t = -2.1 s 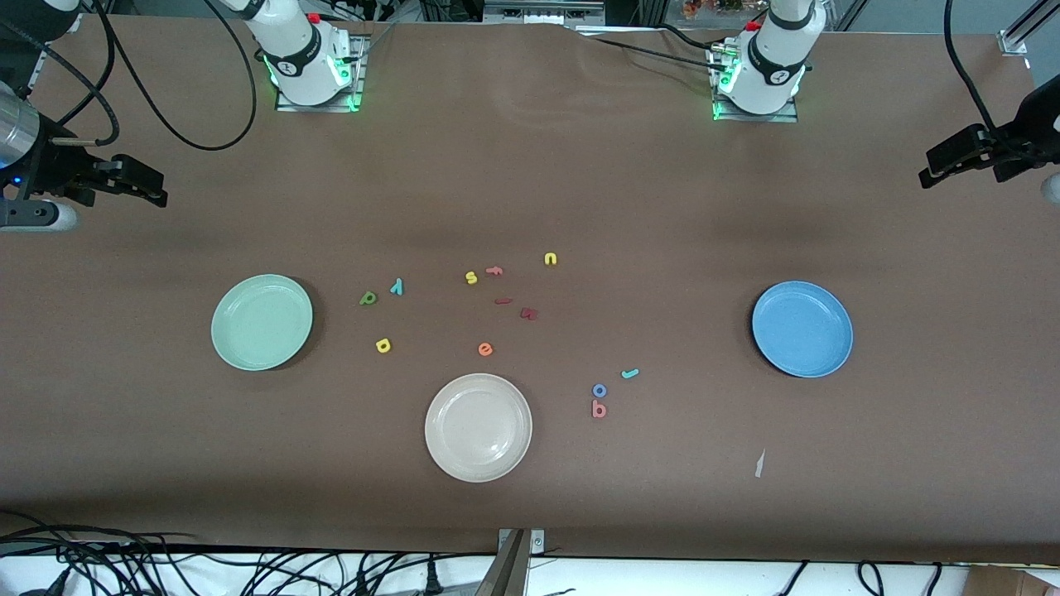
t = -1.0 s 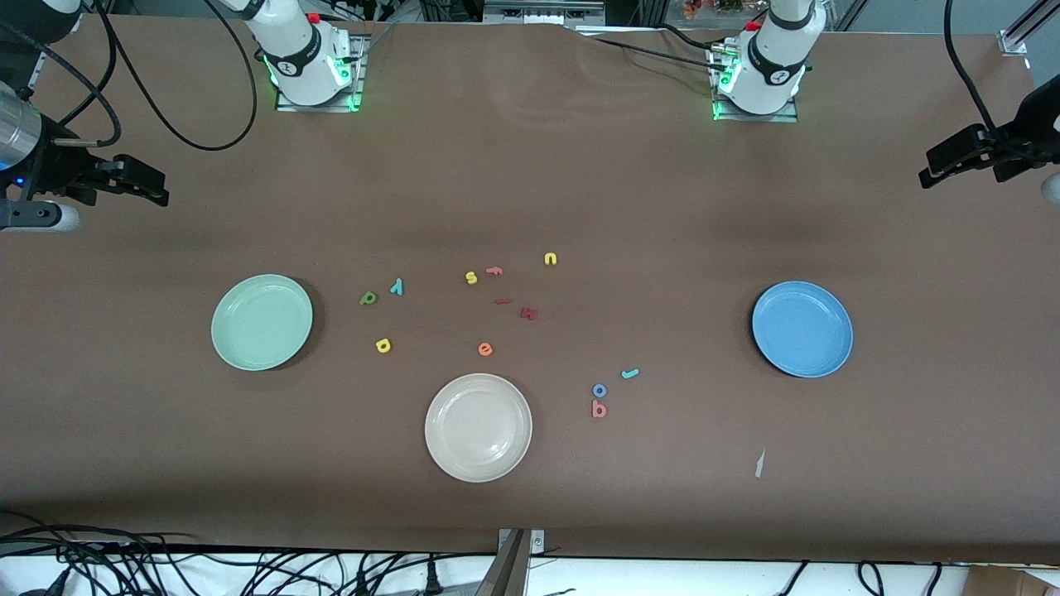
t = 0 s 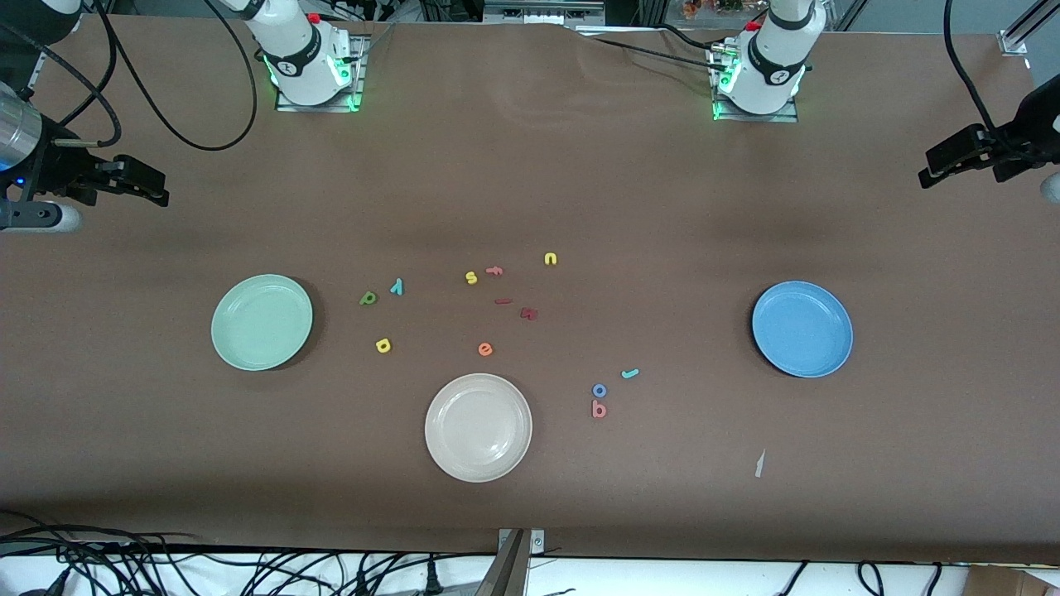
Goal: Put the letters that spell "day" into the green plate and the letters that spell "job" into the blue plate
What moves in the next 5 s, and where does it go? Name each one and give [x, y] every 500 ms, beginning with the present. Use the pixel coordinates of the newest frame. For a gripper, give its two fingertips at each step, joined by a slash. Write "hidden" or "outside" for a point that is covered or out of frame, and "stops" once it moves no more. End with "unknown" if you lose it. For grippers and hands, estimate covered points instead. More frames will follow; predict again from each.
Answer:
robot's left gripper: [922, 181]/[991, 175] [922, 181]/[991, 175] [922, 181]/[991, 175] [921, 181]/[990, 175] [900, 179]/[969, 175] [889, 178]/[959, 174] [835, 220]/[900, 221] [757, 295]/[813, 300] [665, 324]/[715, 335] [631, 349]/[675, 360] [626, 364]/[666, 378]
robot's right gripper: [98, 200]/[164, 200] [98, 200]/[164, 200] [99, 200]/[165, 200] [124, 216]/[189, 214] [180, 258]/[238, 253] [252, 280]/[305, 273] [329, 279]/[376, 281] [371, 276]/[413, 276] [372, 280]/[413, 281] [375, 283]/[414, 285] [388, 291]/[410, 292]

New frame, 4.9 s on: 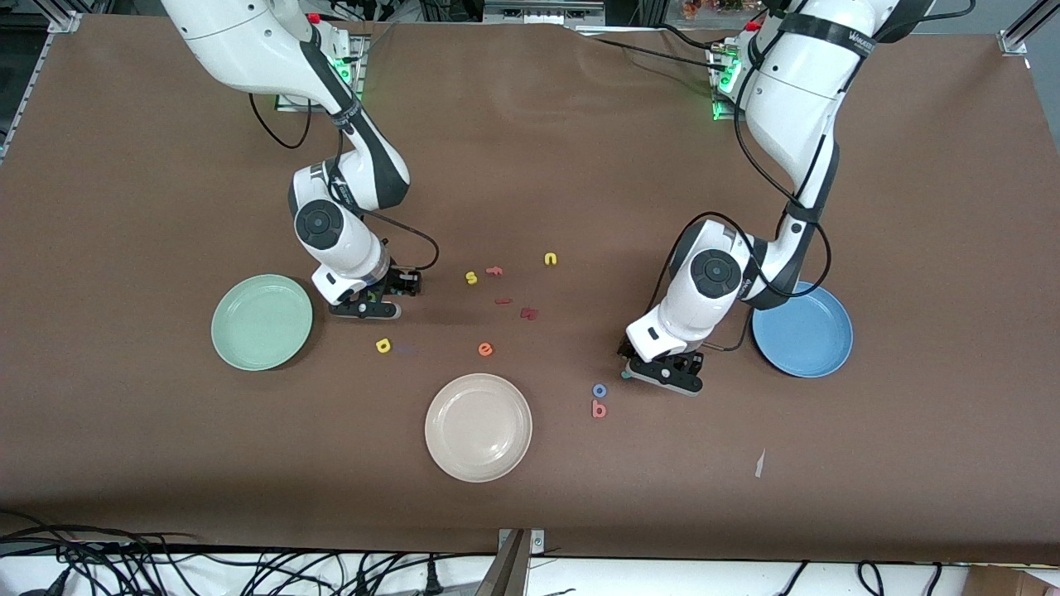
robot's left gripper: [629, 362]/[669, 376] [605, 367]/[643, 383] [612, 372]/[646, 385] [614, 372]/[645, 385] [618, 375]/[640, 384] [622, 377]/[636, 383] [637, 383]/[639, 383] [633, 360]/[663, 371] [625, 346]/[653, 356] [619, 345]/[643, 355] [625, 352]/[638, 357]
robot's right gripper: [385, 290]/[412, 292] [392, 292]/[405, 293] [393, 291]/[404, 292] [348, 298]/[360, 299] [280, 316]/[293, 315] [266, 325]/[290, 322] [315, 307]/[358, 313] [338, 293]/[377, 312] [339, 295]/[376, 317] [341, 290]/[374, 314] [350, 285]/[379, 307]

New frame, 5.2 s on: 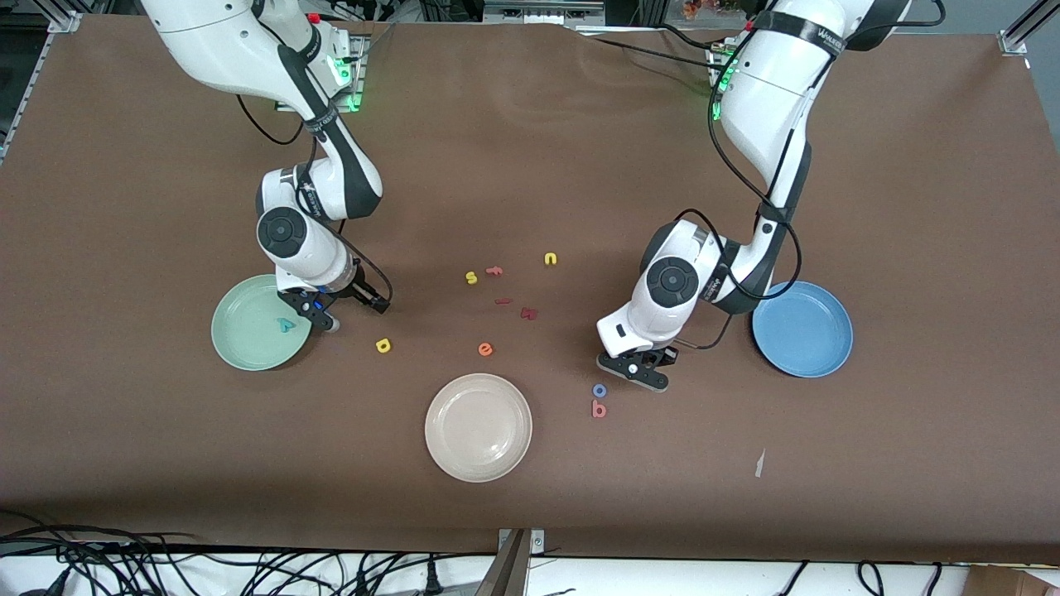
robot's left gripper: [626, 354]/[640, 359] [621, 356]/[642, 365] [625, 361]/[639, 367] [616, 360]/[646, 374] [622, 367]/[635, 372] [660, 380]/[665, 382] [774, 368]/[779, 370] [794, 342]/[803, 346] [767, 336]/[799, 350] [685, 336]/[723, 354] [609, 350]/[647, 361]
robot's right gripper: [352, 286]/[380, 306] [358, 290]/[378, 304] [364, 294]/[375, 302] [366, 296]/[375, 303] [327, 296]/[339, 301] [266, 306]/[281, 308] [251, 316]/[295, 320] [300, 322]/[346, 328] [341, 332]/[385, 336] [353, 341]/[396, 346] [360, 342]/[402, 347]

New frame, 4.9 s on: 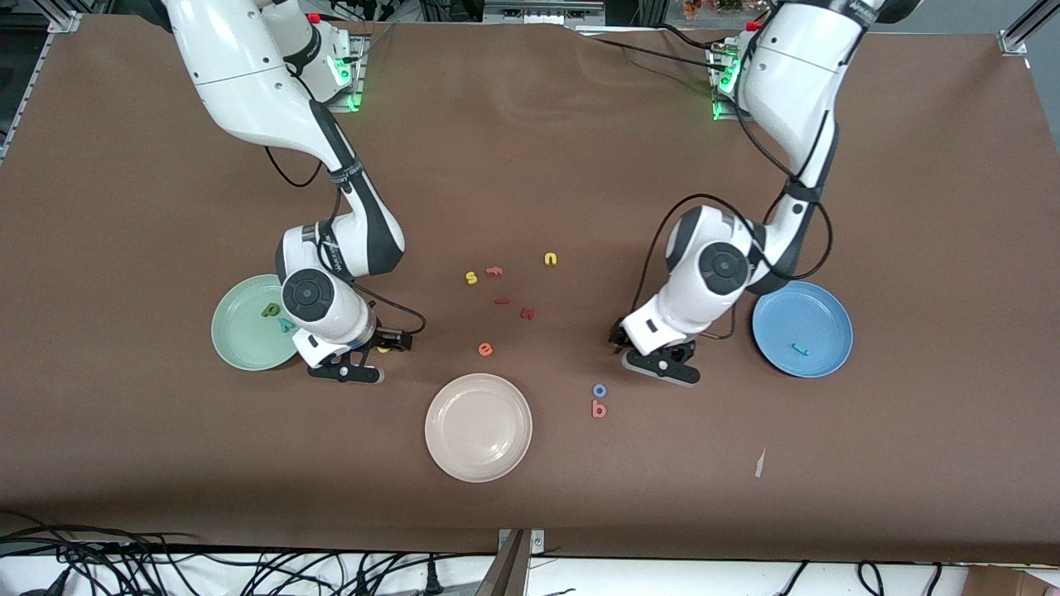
yellow letter d: [383, 344] [383, 344] [383, 344] hidden hidden hidden hidden hidden [293, 313] stops
robot's left gripper: [619, 348]/[657, 360] [600, 364]/[633, 374] [588, 373]/[620, 382] [586, 385]/[617, 394] [582, 382]/[612, 390] [590, 387]/[603, 390] [614, 386]/[627, 388] [701, 381]/[715, 383] [768, 340]/[781, 343] [795, 328]/[819, 335] [719, 345]/[748, 350]
robot's right gripper: [357, 342]/[400, 347] [364, 344]/[399, 348] [372, 345]/[393, 348] [376, 346]/[390, 348] [380, 343]/[394, 345] [336, 330]/[352, 331] [284, 309]/[300, 309] [271, 310]/[291, 309] [254, 306]/[301, 303] [252, 302]/[300, 298] [236, 286]/[289, 281]

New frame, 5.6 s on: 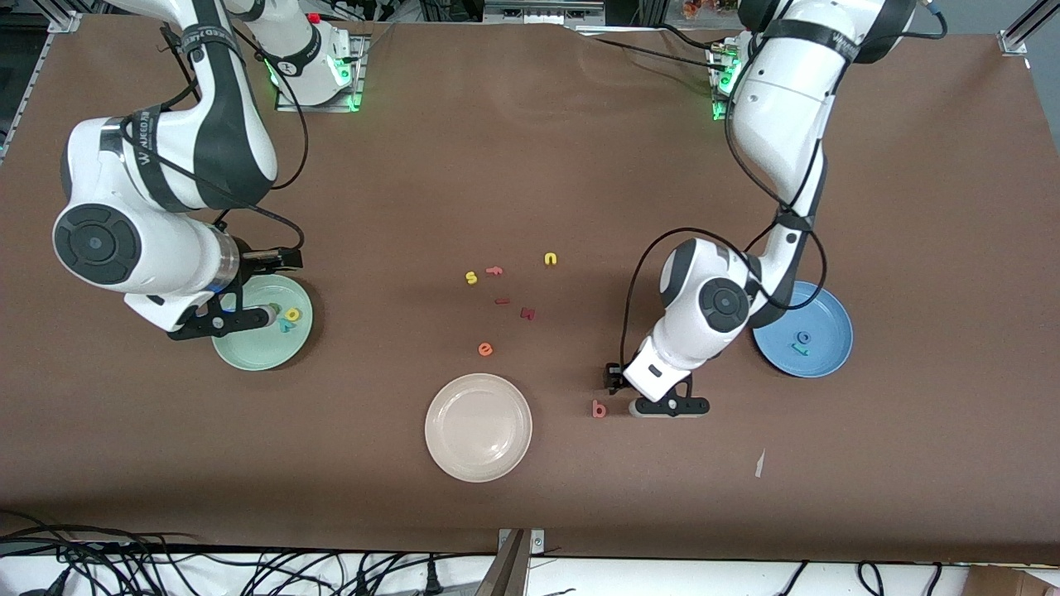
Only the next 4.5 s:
robot's left gripper: [611, 388]/[640, 388] [587, 405]/[615, 406] [575, 402]/[603, 404] [584, 409]/[612, 411] [578, 404]/[605, 408] [583, 407]/[608, 410] [589, 411]/[615, 414] stops
robot's right gripper: [233, 272]/[290, 264] [241, 273]/[298, 263] [249, 272]/[306, 261] [226, 262]/[289, 248] [172, 252]/[239, 241] [149, 226]/[210, 218] [116, 211]/[180, 207] stops

